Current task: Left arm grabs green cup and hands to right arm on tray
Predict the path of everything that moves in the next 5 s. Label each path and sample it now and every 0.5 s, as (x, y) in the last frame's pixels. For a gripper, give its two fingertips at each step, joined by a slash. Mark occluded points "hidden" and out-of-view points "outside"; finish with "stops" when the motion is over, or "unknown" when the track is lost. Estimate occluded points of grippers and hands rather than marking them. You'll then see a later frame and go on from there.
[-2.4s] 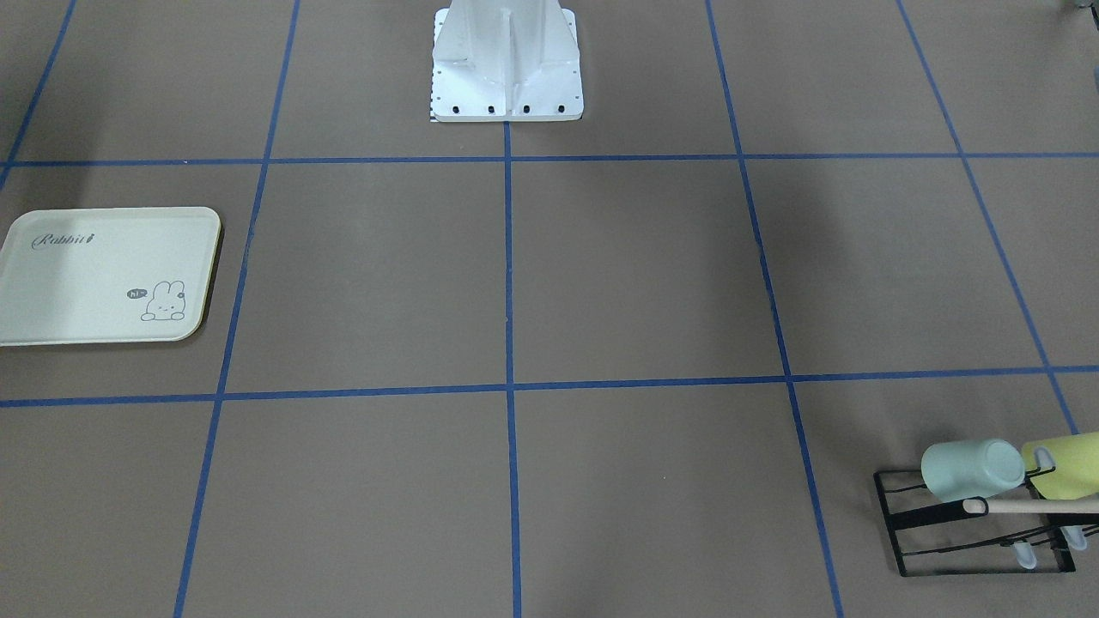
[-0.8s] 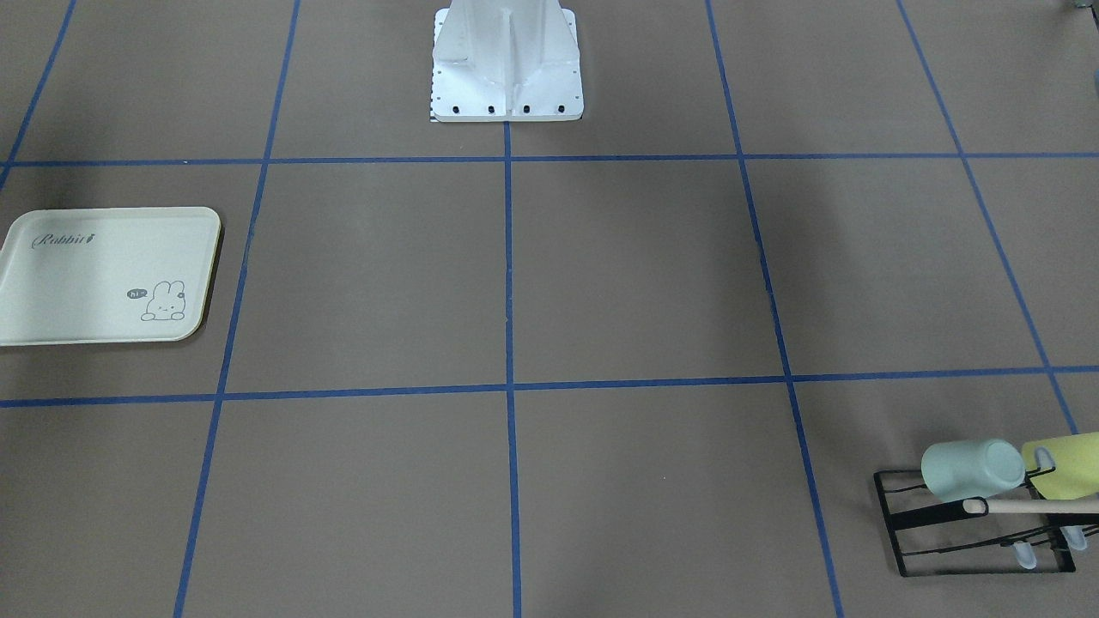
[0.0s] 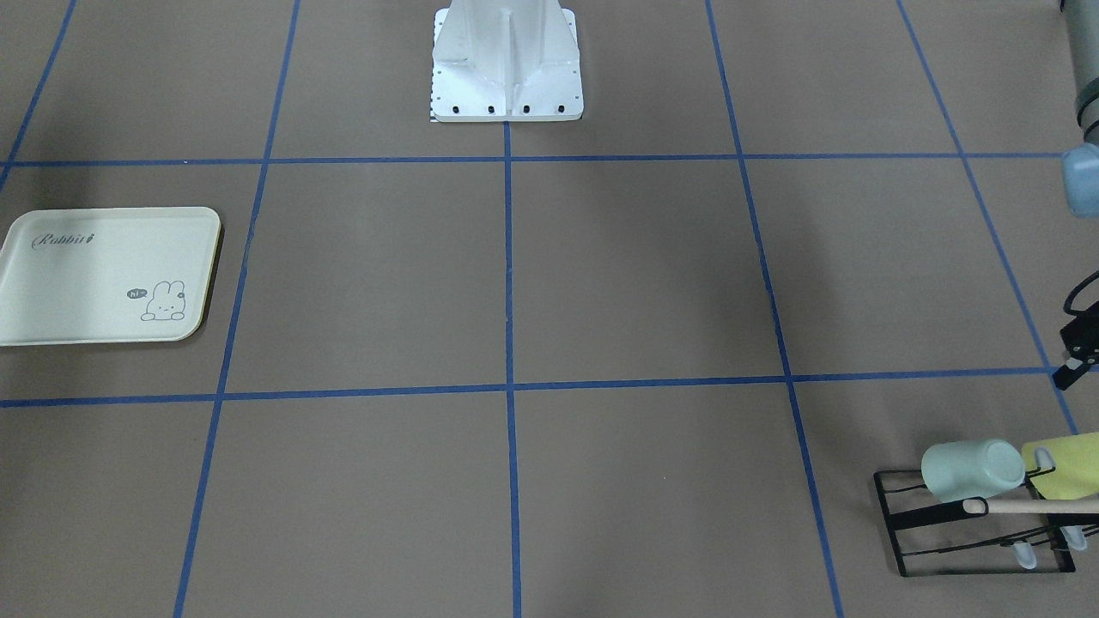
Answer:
robot's left gripper: outside/(1063, 395) outside/(1020, 430) (1042, 474)/(968, 453) (1039, 486)/(966, 468) (1027, 487)/(955, 467) (1018, 485)/(947, 462) (1019, 485)/(948, 462) (1021, 486)/(951, 462) (1022, 492)/(961, 472) (1026, 499)/(975, 482) (1042, 504)/(987, 487)

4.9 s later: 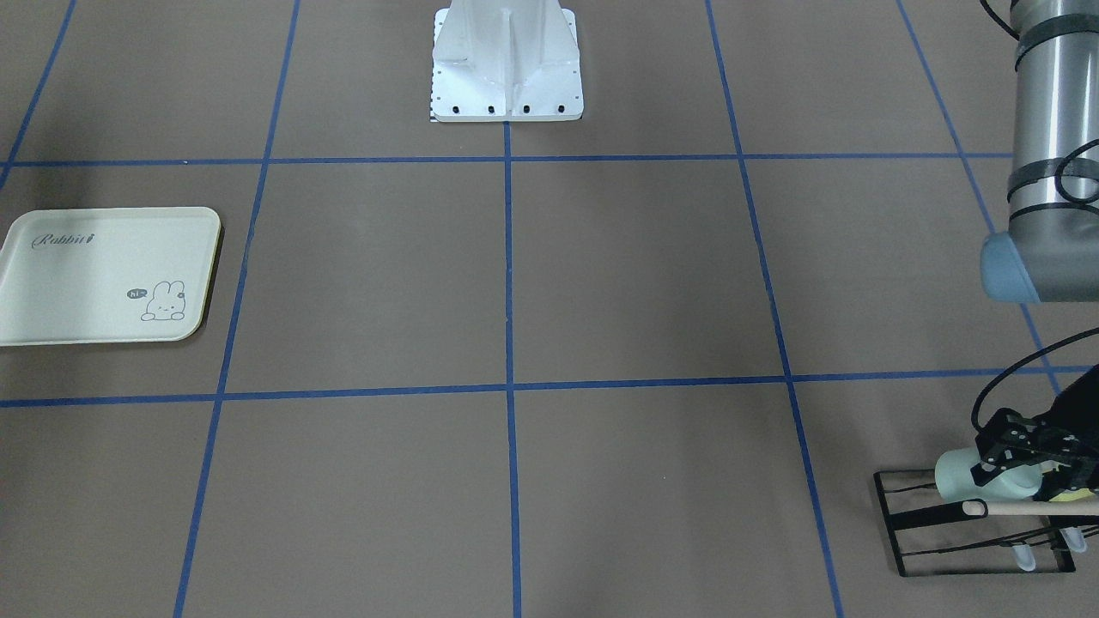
pale green cup: (987, 474) (1005, 457) (1022, 441) (1013, 415) (980, 381) (945, 346) (829, 271) (712, 196) (626, 126) (569, 71) (545, 36)
robot's left gripper: (1032, 501)/(979, 485) (1070, 506)/(1013, 488) (1072, 471)/(1019, 449) outside/(1056, 419) (1084, 409)/(1039, 389) (1003, 374)/(968, 354) (898, 305)/(869, 283) (741, 216)/(713, 189) (646, 151)/(622, 118) (611, 105)/(589, 69) (578, 70)/(555, 31)
robot's right gripper: outside outside outside outside outside outside (140, 225)/(96, 269) (268, 149)/(243, 211) (324, 42)/(316, 130) outside/(410, 42) outside/(457, 15)

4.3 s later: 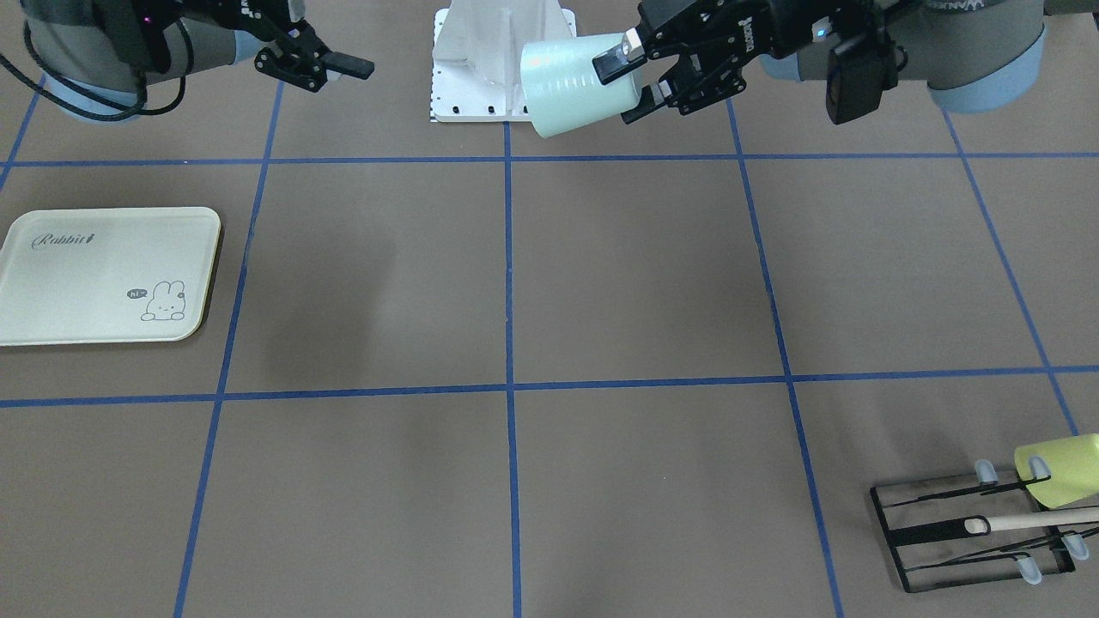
pale green cup: (579, 84) (555, 50) (531, 16) (516, 6) (505, 2) (496, 0) (494, 0) (492, 0) (491, 0) (486, 0) (481, 0)
robot's left gripper: (620, 121)/(597, 86) (591, 83)/(569, 45) (567, 49)/(545, 11) (561, 25)/outside (550, 26)/outside (529, 23)/outside (528, 24)/outside (528, 24)/outside (528, 20)/outside (535, 12)/outside (541, 3)/outside
robot's right gripper: outside/(370, 73) outside/(447, 19) outside/(466, 8) outside/(468, 7) outside/(468, 5) outside/(470, 2) outside outside outside outside outside

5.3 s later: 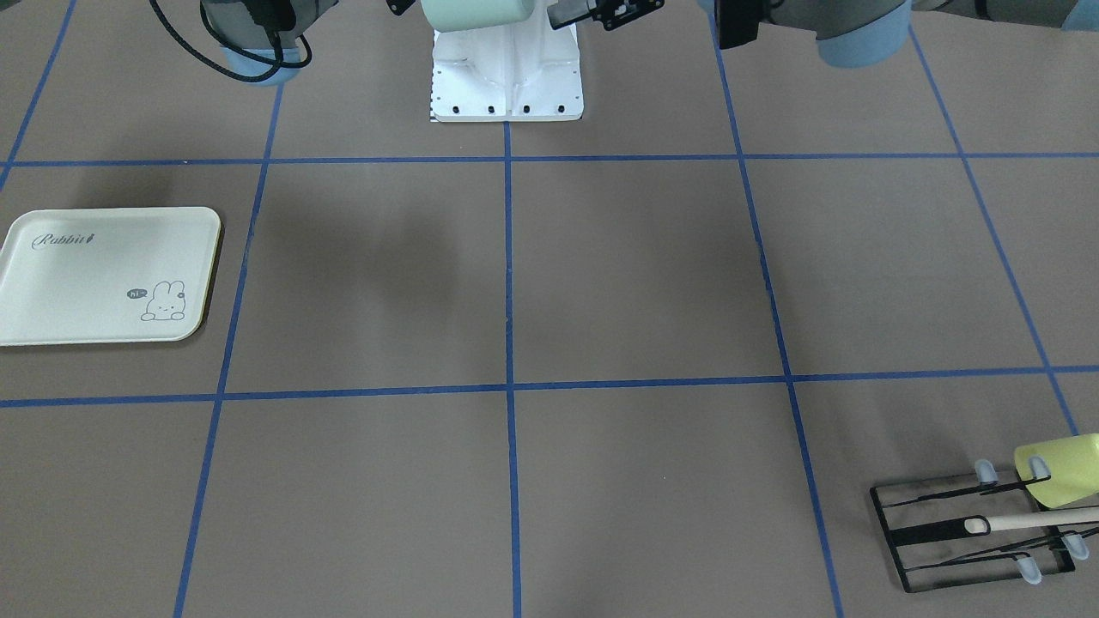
pale green cup: (477, 0) (403, 148) (315, 243) (198, 234) (81, 226) (30, 203) (19, 203) (43, 234) (68, 251) (94, 266) (98, 268)
robot's left gripper: (564, 44)/outside (591, 107)/(558, 60) (674, 186)/(634, 149) (823, 265)/(763, 241) (1015, 273)/(942, 253) outside outside outside stops
robot's right gripper: outside (437, 147)/(436, 150) (338, 268)/(336, 268) (205, 284)/(202, 284) (112, 229)/(108, 229) (52, 186)/(48, 186) (34, 197)/(31, 198) (64, 227)/(61, 228) (114, 260)/(111, 261) (134, 260)/(91, 265) (85, 243)/(10, 251)

